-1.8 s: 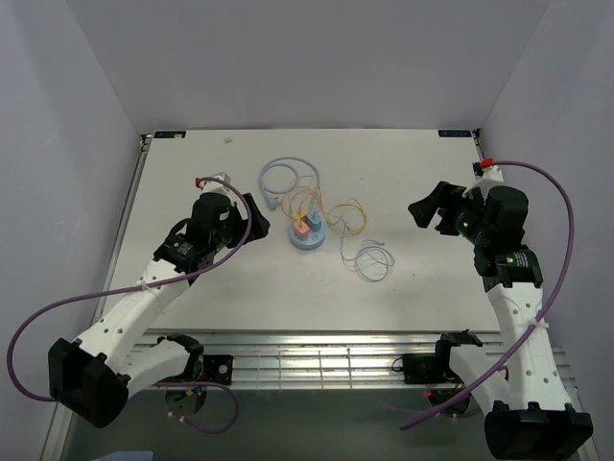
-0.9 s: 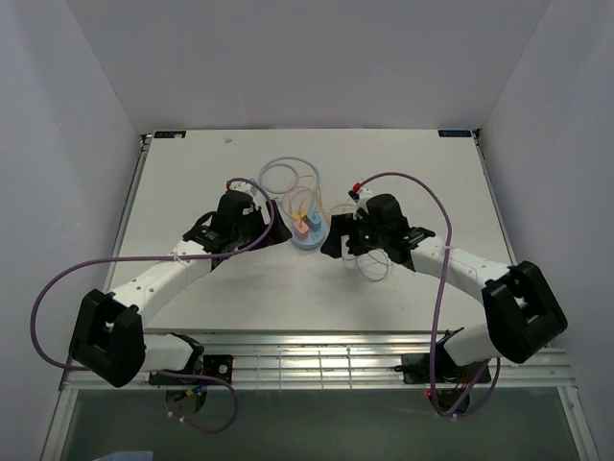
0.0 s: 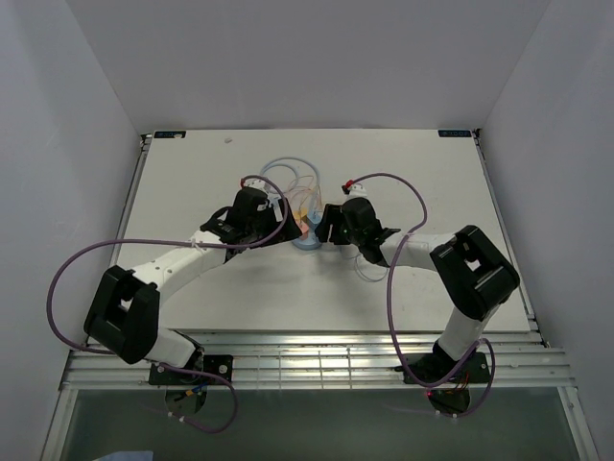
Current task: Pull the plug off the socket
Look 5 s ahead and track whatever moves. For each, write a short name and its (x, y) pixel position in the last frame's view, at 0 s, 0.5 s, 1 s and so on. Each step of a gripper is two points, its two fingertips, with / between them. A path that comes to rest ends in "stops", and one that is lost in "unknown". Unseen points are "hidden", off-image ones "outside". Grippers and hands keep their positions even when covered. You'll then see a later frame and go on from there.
robot's left gripper: (274, 238)/(300, 233) (283, 220)/(309, 225) (290, 224)/(312, 231) (291, 218)/(312, 225) (293, 218)/(310, 224) (293, 221)/(309, 227) (295, 221)/(309, 227) stops
robot's right gripper: (316, 229)/(333, 230) (315, 230)/(329, 231) (312, 228)/(326, 229) (311, 227)/(327, 225) (307, 224)/(322, 221) (308, 224)/(321, 221) stops

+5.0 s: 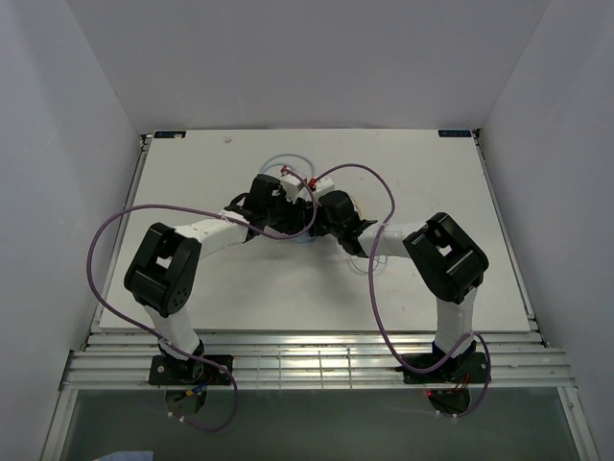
round blue power socket: (302, 228) (299, 232) (298, 235) (298, 238) (298, 239) (297, 239) (295, 239) stops
robot's left gripper: (291, 219)/(304, 226) (288, 223)/(301, 229) (288, 225)/(301, 230) (287, 231)/(300, 236) (287, 231)/(300, 236) (286, 231)/(299, 237) (288, 230)/(301, 238) (285, 230)/(298, 236) (282, 229)/(296, 234) (287, 224)/(301, 230) (287, 209)/(302, 216)
robot's right gripper: (306, 223)/(317, 218) (304, 229)/(314, 223) (304, 229)/(314, 224) (303, 233)/(312, 228) stops

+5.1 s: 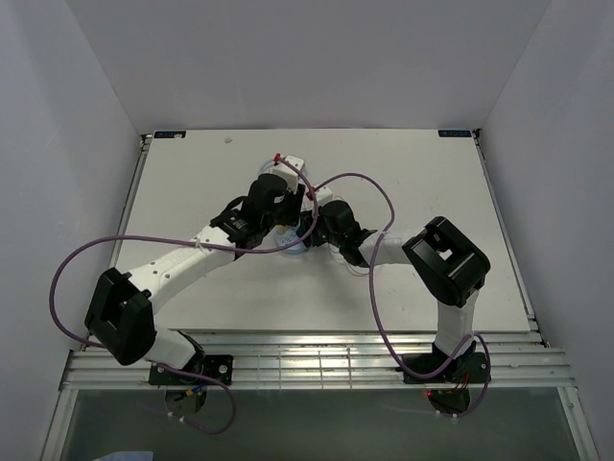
round blue power socket: (292, 239) (292, 243) (292, 245) (297, 249) (304, 257) (311, 260) stops
blue plug: hidden (299, 229) (300, 229) (304, 234) (311, 242) (318, 246) stops
yellow plug: (283, 225) (283, 227) (284, 229) (287, 234) (295, 241) (301, 245) (301, 245) (302, 245) (302, 245) hidden hidden
robot's left gripper: (284, 201)/(300, 206) (231, 149)/(249, 149) (123, 142)/(139, 135) (158, 212)/(171, 204) (159, 216)/(183, 200) (173, 186)/(198, 169) (255, 219)/(282, 217) (282, 236)/(304, 240) (291, 238)/(309, 242) (295, 246)/(306, 249) (297, 245)/(306, 248)
robot's right gripper: (299, 234)/(309, 229) (300, 239)/(310, 233) (300, 240)/(311, 234) (304, 244)/(314, 238) (313, 251)/(322, 245) (328, 266)/(338, 257) (322, 261)/(333, 249) (314, 251)/(325, 239) stops

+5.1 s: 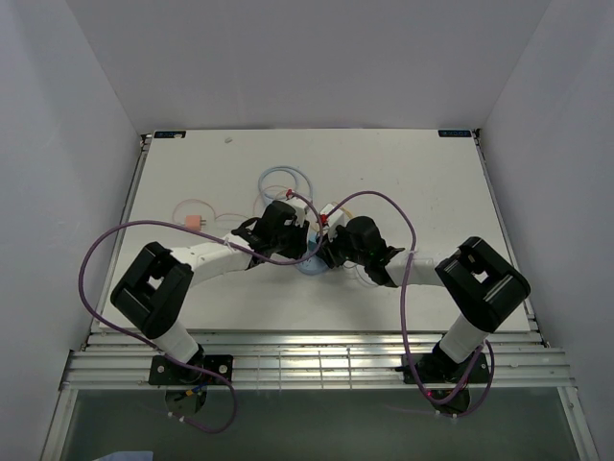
round blue power socket: (312, 258) (313, 256) (314, 256) (314, 256) (317, 259) (319, 260) (321, 261) (322, 262) stops
blue plug: (318, 243) (319, 241) (319, 241) (319, 241) (324, 243) (326, 244) (327, 245) (328, 245) (330, 246) (332, 246) (338, 234)
robot's left gripper: (297, 245)/(306, 249) (297, 243)/(306, 247) (298, 242)/(307, 246) (298, 242)/(306, 246) (302, 244)/(311, 248) (305, 244)/(313, 249) (307, 243)/(315, 248) stops
robot's right gripper: (315, 252)/(323, 243) (313, 248)/(319, 241) (311, 248)/(319, 239) (312, 244)/(318, 238) (318, 247)/(324, 241) (321, 250)/(326, 242) (323, 248)/(328, 244) (324, 251)/(330, 245) (324, 252)/(331, 245) (327, 253)/(334, 247) (325, 244)/(332, 239)

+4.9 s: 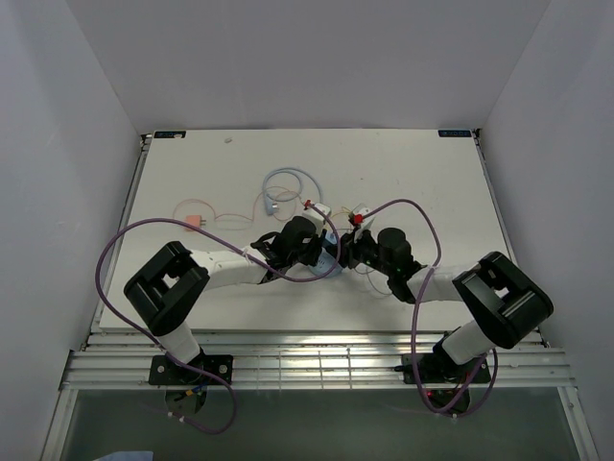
blue plug: (333, 241) (351, 212) (436, 157) (437, 188) hidden (440, 197) stops
robot's left gripper: (310, 247)/(319, 251) (310, 246)/(318, 250) (307, 246)/(316, 250) (304, 246)/(313, 248) (303, 246)/(312, 248) (303, 247)/(313, 249) (304, 249)/(314, 251) (302, 249)/(312, 251) (297, 249)/(307, 250) (299, 250)/(309, 251) (301, 252)/(311, 254)
robot's right gripper: (326, 247)/(332, 241) (348, 218)/(355, 214) (433, 164)/(443, 164) (434, 202)/(443, 203) (413, 197)/(440, 197) (337, 249)/(356, 246) (325, 251)/(341, 250) (325, 247)/(333, 246) (319, 241)/(324, 239) (319, 249)/(336, 238) (313, 265)/(327, 243)

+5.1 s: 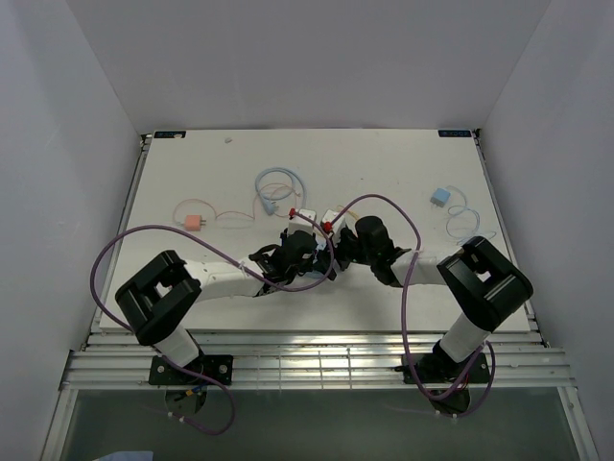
round blue power socket: (314, 263) (314, 263) (316, 264) (317, 265) (316, 265) (311, 266) (306, 267) (301, 269) stops
robot's left gripper: (301, 252)/(311, 254) (301, 252)/(310, 254) (303, 253)/(312, 255) (303, 253)/(313, 256) (303, 253)/(313, 256) (301, 255)/(311, 256) (293, 254)/(302, 257) (289, 254)/(299, 257) (279, 260)/(288, 262) (282, 256)/(292, 259) (283, 257)/(292, 261)
robot's right gripper: (312, 265)/(325, 243) (311, 266)/(323, 243) (313, 268)/(328, 244) (316, 267)/(325, 253) (313, 264)/(318, 256) (311, 264)/(316, 257) (302, 264)/(308, 258) (299, 264)/(304, 259) (292, 268)/(296, 262) stops

